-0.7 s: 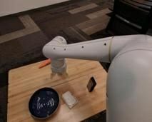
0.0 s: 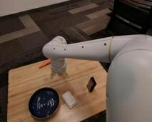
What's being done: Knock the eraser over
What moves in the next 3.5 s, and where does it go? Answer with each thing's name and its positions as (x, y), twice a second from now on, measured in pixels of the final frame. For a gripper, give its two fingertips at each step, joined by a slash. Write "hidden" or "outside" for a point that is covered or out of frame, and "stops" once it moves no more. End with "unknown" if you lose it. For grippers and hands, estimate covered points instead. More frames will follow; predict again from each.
robot's right gripper: (53, 80)/(68, 79) (53, 80)/(68, 79) (53, 80)/(68, 79) (53, 80)/(68, 79) (53, 80)/(68, 79) (53, 80)/(68, 79) (54, 83)/(69, 80) (60, 85)/(74, 82)

